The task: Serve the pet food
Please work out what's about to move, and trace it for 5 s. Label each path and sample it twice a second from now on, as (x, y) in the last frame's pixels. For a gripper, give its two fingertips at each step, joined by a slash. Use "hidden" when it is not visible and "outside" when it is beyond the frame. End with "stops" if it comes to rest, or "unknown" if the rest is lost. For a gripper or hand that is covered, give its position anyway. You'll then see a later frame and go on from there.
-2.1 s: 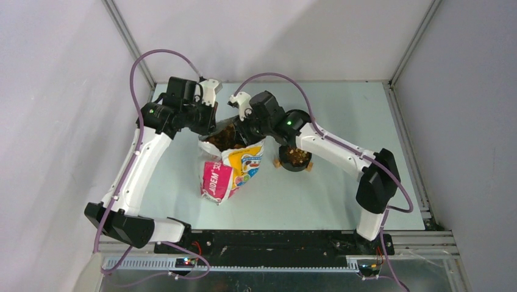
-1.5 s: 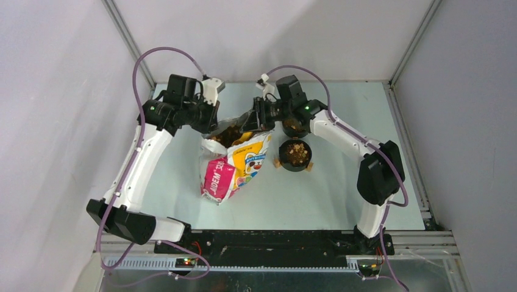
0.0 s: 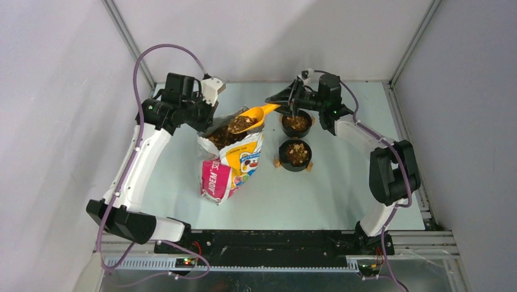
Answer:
orange plastic scoop: (253, 117) (259, 111) (268, 108) (291, 106) (314, 106) (318, 111) (314, 116) (311, 117) (309, 117) stops
robot's right gripper: (266, 101)/(267, 105) (265, 99)/(265, 104) (284, 96)/(283, 100) (313, 95)/(312, 99) (336, 98)/(336, 102) (336, 104)/(337, 108) (331, 103)/(333, 107) (320, 105)/(323, 108) (318, 105)/(322, 106) (313, 102)/(318, 103) (308, 102)/(313, 100)

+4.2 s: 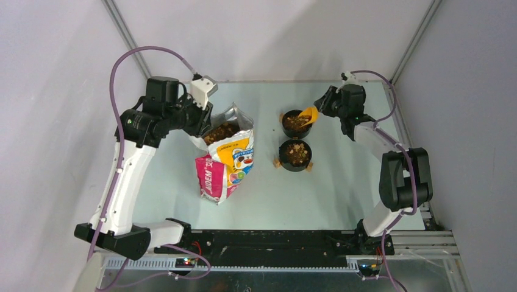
orange plastic scoop: (309, 115) (308, 114) (311, 112) (320, 120) (328, 143) (325, 174) (321, 190) (324, 189) (326, 183) (331, 181) (338, 185)
robot's left gripper: (207, 122)/(213, 126) (207, 122)/(213, 127) (202, 122)/(210, 128) (194, 127)/(203, 134) (189, 129)/(200, 136) (190, 142)/(201, 149) (189, 148)/(200, 155) (192, 156)/(203, 162) (193, 151)/(204, 160) (184, 112)/(199, 122) (217, 108)/(225, 115)
robot's right gripper: (316, 103)/(320, 104) (311, 103)/(316, 103) (310, 100)/(315, 99) (327, 102)/(332, 101) (336, 126)/(340, 125) (329, 161)/(332, 161) (327, 170)/(329, 172) (330, 173)/(335, 177) (347, 158)/(360, 166) (347, 154)/(360, 161) (343, 153)/(358, 157)

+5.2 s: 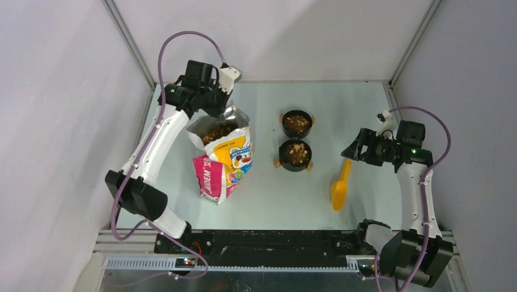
orange plastic scoop: (341, 186) (335, 184) (329, 181) (329, 181) (333, 183) stops
robot's left gripper: (223, 109)/(224, 110) (234, 105)/(234, 105) (235, 84)/(245, 92) (178, 126)/(202, 142) (199, 137)/(217, 149) (210, 144)/(212, 146) (212, 149)/(212, 149) (207, 151)/(207, 151) (185, 140)/(185, 140) (191, 149)/(191, 149) (184, 145)/(197, 160)
robot's right gripper: (342, 153)/(357, 157) (340, 154)/(354, 157) (331, 143)/(344, 144) (326, 131)/(340, 127) (324, 126)/(337, 119) (292, 108)/(303, 96) (240, 104)/(253, 93) (248, 104)/(251, 101) (251, 116)/(251, 116) (256, 112)/(264, 102) (268, 120)/(265, 104)

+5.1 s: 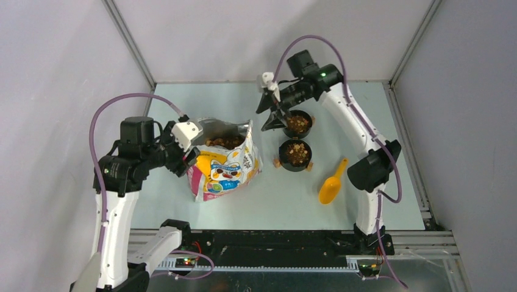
colorful pet food bag: (223, 158) (224, 160) (226, 163) (230, 166) (232, 167) (234, 166) (235, 166) (234, 168) stops
robot's left gripper: (183, 144)/(196, 160) (189, 146)/(199, 157) (193, 151)/(193, 151) (187, 156)/(187, 156) (187, 158)/(188, 161) (198, 135)/(206, 155) (205, 148)/(205, 148) (204, 154)/(204, 154) (203, 155)/(203, 155) (201, 157)/(201, 157) (214, 141)/(218, 156)
robot's right gripper: (262, 129)/(257, 114) (251, 135)/(247, 121) (243, 124)/(243, 124) (264, 135)/(264, 135) (265, 139)/(265, 139) (265, 139)/(265, 139) (269, 141)/(269, 141) (270, 146)/(270, 143) (254, 155)/(251, 141) (252, 146)/(252, 146) (253, 146)/(253, 146)

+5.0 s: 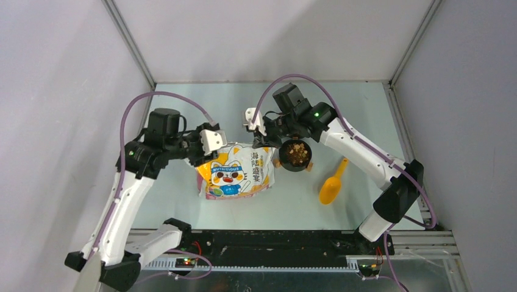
robot's left gripper: (216, 140)/(219, 155) (222, 147)/(222, 147) (223, 147)/(223, 147) (228, 142)/(230, 150) (231, 143)/(232, 145) (223, 148)/(223, 148) (223, 148)/(223, 148) (216, 143)/(218, 147) (207, 151)/(207, 151) stops
robot's right gripper: (253, 146)/(253, 146) (249, 149)/(248, 139) (239, 145)/(238, 136) (236, 145)/(236, 145) (233, 146)/(233, 145) (233, 145)/(233, 145) (253, 142)/(252, 137) (272, 134)/(272, 134) (269, 140)/(268, 130) (248, 141)/(246, 132) (246, 138)/(246, 138)

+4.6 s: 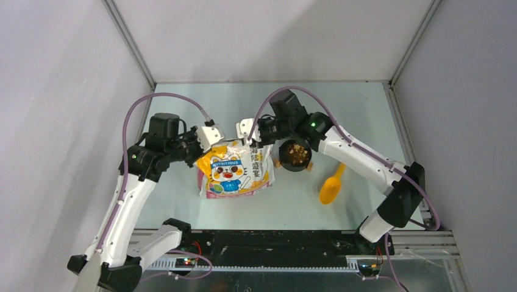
robot's left gripper: (208, 149)/(208, 149) (209, 147)/(209, 147) (207, 142)/(211, 152) (224, 136)/(226, 144) (225, 141)/(225, 141) (225, 141)/(225, 141) (227, 134)/(229, 141) (247, 136)/(247, 139) (247, 137)/(247, 141) (240, 143)/(240, 149) (235, 142)/(235, 142)
robot's right gripper: (247, 140)/(246, 134) (245, 141)/(243, 133) (247, 145)/(245, 133) (255, 134)/(255, 130) (258, 132)/(258, 132) (270, 139)/(269, 128) (267, 133)/(267, 133) (266, 135)/(266, 135) (260, 147)/(259, 138) (254, 143)/(252, 134) (252, 139)/(252, 139)

